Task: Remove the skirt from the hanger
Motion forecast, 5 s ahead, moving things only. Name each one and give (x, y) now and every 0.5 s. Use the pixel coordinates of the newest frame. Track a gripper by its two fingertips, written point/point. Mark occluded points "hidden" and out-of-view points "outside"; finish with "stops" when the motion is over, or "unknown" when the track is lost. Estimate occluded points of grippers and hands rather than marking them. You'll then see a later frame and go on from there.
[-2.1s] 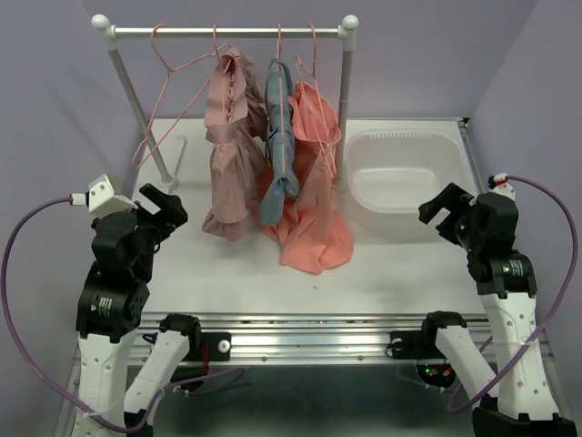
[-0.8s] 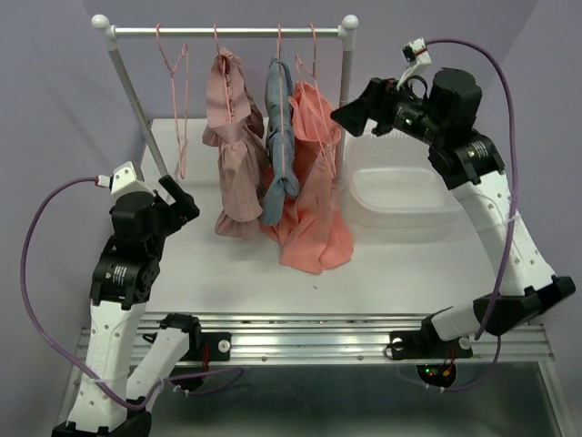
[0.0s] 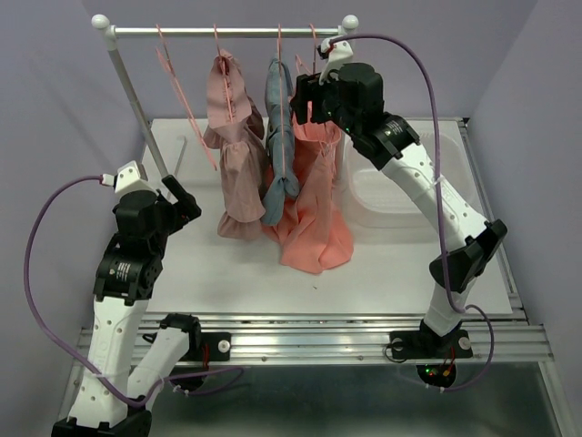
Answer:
coral pleated skirt: (309, 193) (309, 193) (309, 192) (310, 189) (320, 198) (330, 221) (322, 249) (325, 254) stops
pink wire hanger: (316, 105) (312, 106) (310, 104) (313, 96) (334, 115) (359, 165) (366, 243) (375, 252) stops
blue denim skirt: (279, 143) (277, 143) (277, 141) (279, 143) (283, 141) (285, 137) (280, 137) (281, 137) (279, 137) (281, 137) (285, 130)
robot's left gripper: (161, 213)/(192, 197) (159, 213)/(190, 197) (157, 215)/(188, 198) (157, 215)/(188, 199) (162, 214)/(193, 199) (186, 209)/(215, 199) (260, 220)/(285, 221) (299, 233)/(330, 238) (309, 225)/(331, 230) (315, 224)/(332, 228) (324, 231)/(324, 231)
robot's right gripper: (293, 99)/(317, 92) (304, 86)/(312, 84) (309, 83)/(309, 83) (311, 78)/(311, 78) (343, 55)/(343, 55) (353, 142)/(353, 142) (359, 224)/(359, 224) (367, 232)/(367, 232) (366, 236)/(366, 236) stops

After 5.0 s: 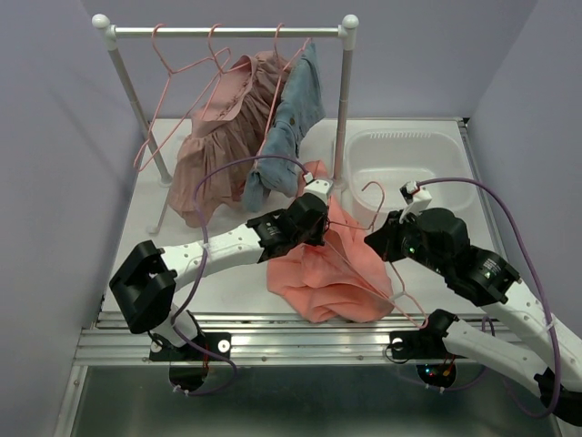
coral pleated skirt: (326, 258) (326, 258) (325, 258) (329, 261) (329, 261) (328, 261) (327, 261) (327, 262) (329, 269) (329, 270) (323, 271)
pink wire hanger: (376, 256) (376, 256) (370, 269) (389, 243) (390, 218) (386, 210) (382, 208) (384, 198) (391, 176) (406, 181) (371, 188)
blue denim skirt: (286, 129) (278, 135) (283, 129) (285, 136) (280, 136) (282, 137) stops
robot's left gripper: (324, 231)/(324, 231) (317, 226)/(317, 226) (299, 216)/(299, 216) (294, 230)/(301, 231) (309, 243)/(336, 254) (341, 271)/(362, 295) (362, 278)/(368, 286) (369, 291)/(369, 291) (360, 296)/(360, 296) (321, 277)/(321, 277) (301, 264)/(301, 264)
robot's right gripper: (364, 238)/(364, 238) (368, 238)/(368, 238) (362, 255)/(362, 255) (388, 226)/(388, 226) (392, 207)/(392, 207) (388, 195)/(388, 195) (384, 195)/(384, 195) (386, 186)/(386, 186) (395, 166)/(395, 166) (408, 170)/(408, 170) (361, 182)/(361, 182)

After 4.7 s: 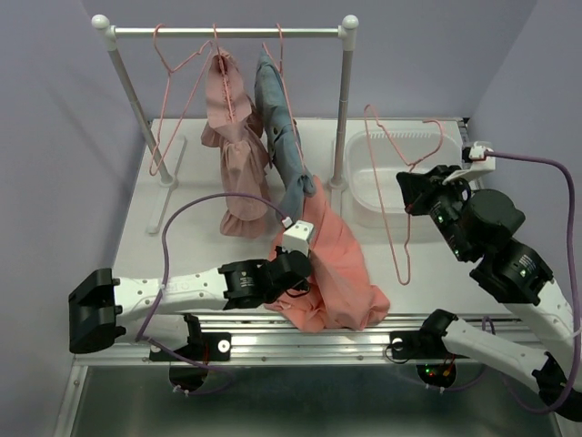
coral pleated skirt: (327, 269) (320, 272) (320, 272) (320, 272) (320, 272) (320, 272) (320, 272) (318, 271) (315, 269) (312, 269) (309, 266)
pink wire hanger: (399, 185) (353, 189) (330, 127) (316, 80) (300, 77) (316, 77) (316, 96) (317, 102) stops
robot's left gripper: (308, 268)/(308, 268) (299, 265)/(299, 265) (300, 266)/(300, 266) (301, 267)/(301, 267) (300, 267)/(300, 267) (301, 267)/(301, 267) (301, 268)/(301, 268) (303, 266)/(303, 266) (300, 248)/(300, 248) (304, 243)/(304, 243) (310, 244)/(310, 244)
robot's right gripper: (395, 172)/(395, 172) (350, 170)/(350, 170) (332, 110)/(332, 110) (314, 63)/(314, 63) (298, 65)/(298, 65) (313, 65)/(313, 65) (300, 76)/(329, 75) (335, 101)/(372, 97) (330, 242)/(344, 221) (320, 280)/(331, 260) (308, 272)/(323, 255)

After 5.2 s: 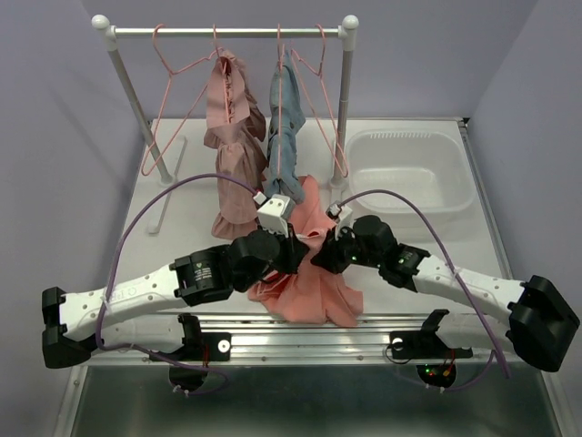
coral pleated skirt: (307, 265) (347, 239) (391, 169) (413, 104) (398, 137) (403, 175) stops
robot's left gripper: (307, 246)/(307, 246) (285, 243)/(315, 250) (278, 262)/(308, 267) (276, 262)/(306, 266) (272, 263)/(301, 266) (273, 262)/(303, 264) (273, 261)/(303, 264) (274, 231)/(306, 234) (267, 137)/(304, 134) (269, 86)/(301, 84) (278, 85)/(286, 85)
robot's right gripper: (313, 257)/(314, 257) (369, 210)/(370, 210) (434, 116)/(435, 116) (458, 43)/(459, 43) (428, 107)/(428, 107) (434, 167)/(434, 167) (413, 173)/(440, 186) (415, 153)/(443, 169) (407, 174)/(435, 184) (404, 182)/(431, 190) (407, 183)/(436, 192)

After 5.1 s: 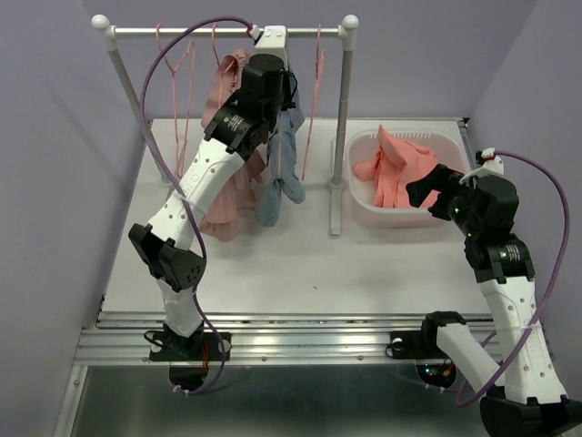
blue denim skirt: (283, 140) (286, 137) (277, 136) (271, 165) (275, 233) (278, 247) (279, 248) (284, 249) (317, 239) (370, 200) (396, 129)
pink wire hanger: (280, 100) (281, 97) (270, 95) (259, 125) (260, 205) (264, 224) (263, 229) (261, 240) (258, 256) (254, 264) (257, 263)
robot's left gripper: (280, 86)/(285, 86) (285, 85)/(285, 85) (275, 71)/(275, 71) (263, 98)/(263, 98) (264, 192)/(264, 192) (266, 200)/(266, 200) (263, 206)/(263, 206) (256, 223)/(256, 223) (249, 237)/(249, 237) (247, 244)/(247, 244) (251, 244)/(251, 244)
robot's right gripper: (408, 184)/(437, 193) (412, 186)/(442, 194) (409, 190)/(438, 198) (407, 192)/(436, 200) (370, 229)/(386, 226) (305, 290)/(315, 267) (282, 314)/(293, 283) (307, 253)/(308, 253) (367, 190)/(367, 190) (411, 110)/(412, 111) (482, 27)/(482, 27)

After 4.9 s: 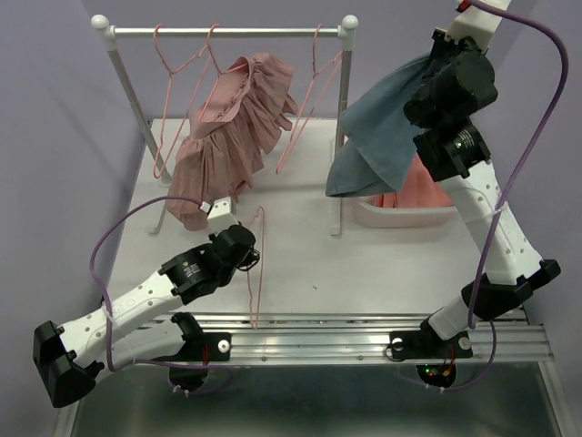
blue denim skirt: (387, 132) (407, 136) (391, 169) stops
pink wire hanger: (256, 263) (258, 260) (257, 254) (255, 228) (252, 203) (256, 156) (265, 126) (273, 94) (277, 81) (274, 81) (273, 88)
robot's left gripper: (250, 244)/(250, 244) (252, 243)/(252, 243) (252, 235)/(252, 235) (254, 220)/(254, 220) (254, 187)/(254, 187) (256, 135)/(256, 135) (272, 112)/(272, 112) (273, 83)/(273, 83) (276, 67)/(276, 67) (267, 66)/(267, 66) (269, 73)/(269, 73)
robot's right gripper: (471, 38)/(472, 38) (452, 65)/(453, 65) (441, 170)/(441, 170) (418, 185)/(444, 197) (425, 148)/(455, 164) (425, 148)/(455, 161) (427, 148)/(458, 160) (426, 148)/(457, 160) (424, 153)/(454, 164) stops

